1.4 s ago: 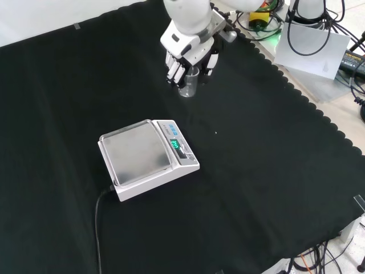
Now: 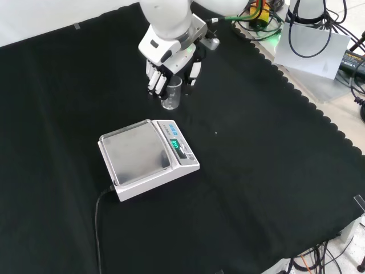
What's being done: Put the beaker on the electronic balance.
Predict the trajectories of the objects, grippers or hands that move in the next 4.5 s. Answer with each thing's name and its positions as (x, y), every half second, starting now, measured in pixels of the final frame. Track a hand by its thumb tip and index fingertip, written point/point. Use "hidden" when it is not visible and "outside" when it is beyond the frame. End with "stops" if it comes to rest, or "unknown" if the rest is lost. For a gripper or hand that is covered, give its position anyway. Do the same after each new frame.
clear glass beaker: (172, 92) (168, 103) (164, 114) (161, 125) (152, 129) (145, 133) (141, 136) (139, 135) stops
white robot hand: (187, 92)/(164, 97) (182, 103)/(160, 108) (178, 113)/(156, 119) (173, 123)/(153, 131) (164, 128)/(143, 135) (158, 133)/(136, 139) (155, 137)/(131, 145) (159, 135)/(121, 151) (163, 126)/(116, 142) (158, 97)/(137, 102)

